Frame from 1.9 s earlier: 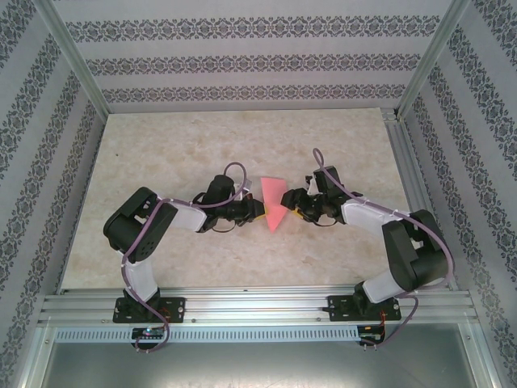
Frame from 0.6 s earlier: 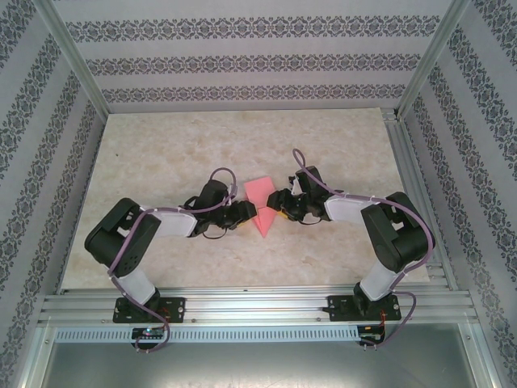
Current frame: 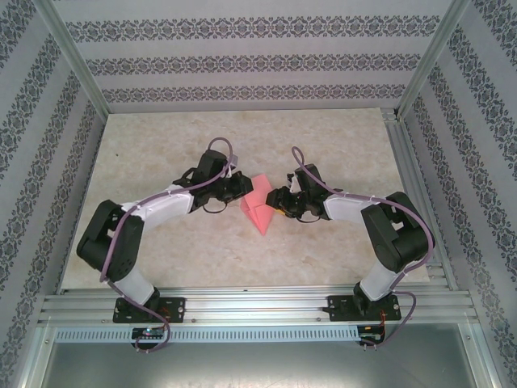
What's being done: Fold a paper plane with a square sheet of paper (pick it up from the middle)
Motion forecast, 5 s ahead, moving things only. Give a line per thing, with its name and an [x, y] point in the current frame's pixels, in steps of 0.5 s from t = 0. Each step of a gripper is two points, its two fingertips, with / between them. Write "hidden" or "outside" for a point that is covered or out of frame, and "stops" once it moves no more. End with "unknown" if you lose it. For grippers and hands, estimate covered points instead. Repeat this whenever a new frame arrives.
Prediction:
pink folded paper plane: [258, 202] [259, 205] [256, 203] [255, 204] [254, 204] [253, 204] [253, 204] [253, 205] [252, 206] [250, 207] [247, 205]
robot's left gripper: [251, 189]/[253, 188] [252, 205]/[253, 204] [249, 203]/[250, 202] [243, 198]/[249, 193] [242, 195]/[253, 183] [251, 204]/[261, 189] [252, 202]/[264, 186] [255, 197]/[261, 190] [257, 196]/[259, 195] [253, 195]/[253, 195] [244, 195]/[245, 194]
robot's right gripper: [265, 204]/[272, 209] [262, 203]/[271, 208] [256, 209]/[262, 212] [259, 217]/[261, 217] [258, 219]/[258, 219] [258, 217]/[259, 216] [260, 216]/[261, 216] [260, 217]/[261, 217] [260, 217]/[262, 216] [261, 211]/[270, 209] [266, 205]/[269, 206]

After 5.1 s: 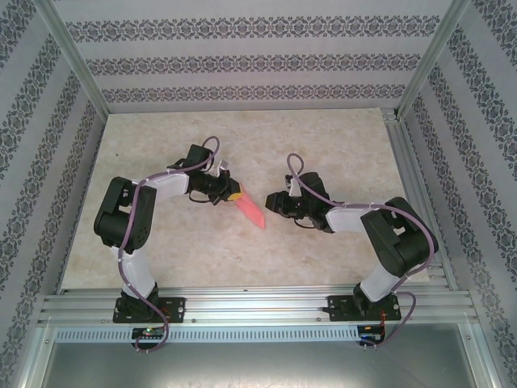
robot's left gripper: [242, 194]/[242, 194] [240, 194]/[240, 193] [238, 195]/[238, 195] [239, 194]/[239, 193] [239, 193]/[240, 193] [238, 194]/[241, 192] [232, 196]/[245, 181] [241, 200]/[253, 184] [247, 200]/[256, 190] [248, 200]/[252, 196] [248, 200]/[250, 198]
robot's right gripper: [263, 204]/[267, 206] [257, 207]/[259, 208] [258, 211]/[265, 212] [260, 214]/[265, 211] [259, 215]/[262, 213] [261, 216]/[261, 216] stops

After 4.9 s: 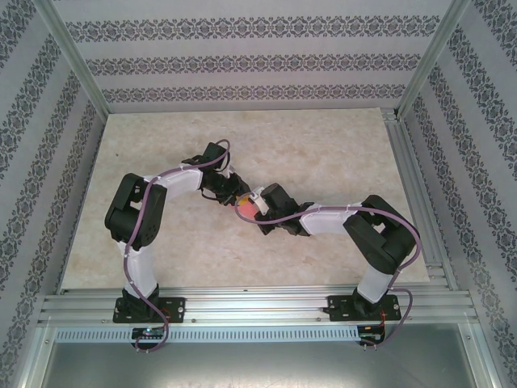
robot's left gripper: [247, 201]/[251, 197] [249, 197]/[249, 197] [248, 200]/[248, 199] [248, 200]/[249, 200] [249, 199]/[249, 199] [249, 200]/[250, 199] [244, 204]/[244, 204] [239, 204]/[239, 204] stops
robot's right gripper: [258, 217]/[258, 217] [258, 217]/[258, 217] [266, 205]/[270, 204] [255, 219]/[261, 217] [257, 217]/[262, 215] [256, 220]/[257, 219] [254, 220]/[258, 218] [252, 212]/[255, 211] [248, 219]/[248, 219] [249, 219]/[249, 219] [250, 213]/[250, 213]

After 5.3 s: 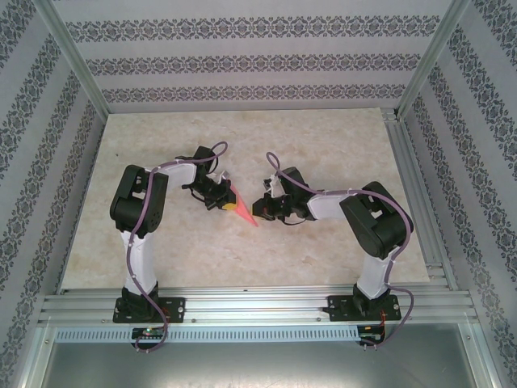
robot's right gripper: [250, 214]/[250, 214] [249, 221]/[249, 221] [249, 222]/[250, 222] [249, 219]/[249, 219] [251, 223]/[251, 223] [244, 210]/[244, 210] [246, 209]/[246, 209] [244, 202]/[244, 202] [243, 197]/[243, 197] [237, 195]/[237, 195] [239, 195]/[239, 195]

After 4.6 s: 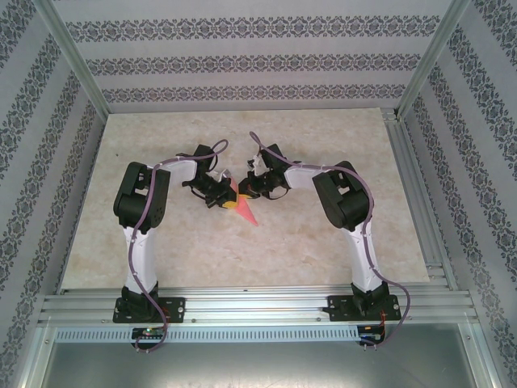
pink folded paper plane: [239, 202] [239, 202] [239, 202] [238, 202] [237, 201] [237, 200] [237, 200] [237, 201] [237, 201] [236, 200] [229, 189]
robot's left gripper: [236, 205]/[237, 205] [236, 205]/[237, 205] [236, 205]/[237, 205] [236, 205]/[237, 205] [236, 206]/[237, 206] [233, 203]/[237, 200] [231, 179]/[234, 177] [247, 192]/[248, 191] [247, 199]/[247, 198] [241, 190]/[242, 189] [231, 178]/[233, 177]
robot's right gripper: [237, 195]/[237, 195] [240, 197]/[240, 197] [244, 210]/[244, 210] [246, 216]/[246, 216] [247, 225]/[247, 225] stops

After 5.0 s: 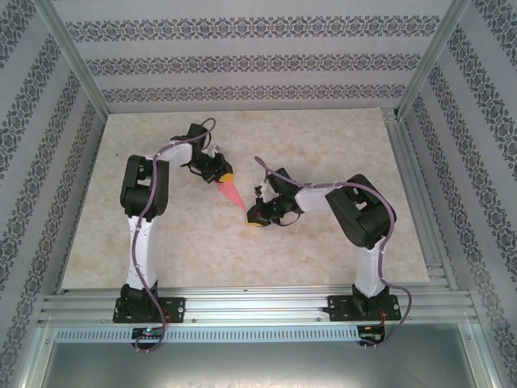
robot's left gripper: [231, 178]/[233, 177] [232, 180]/[234, 178] [232, 180]/[234, 178] [234, 169]/[236, 166] [232, 170]/[235, 167] [230, 168]/[233, 165] [223, 159]/[227, 155] [194, 147]/[200, 142] [165, 174]/[170, 167] stops
robot's right gripper: [246, 224]/[246, 224] [232, 194]/[232, 194] [233, 202]/[233, 202] [233, 202]/[233, 202] [233, 202]/[233, 202] [234, 202]/[234, 202] [234, 202]/[234, 202] [238, 179]/[244, 180] [216, 191]/[224, 187] [228, 193]/[236, 189] [234, 195]/[241, 191]

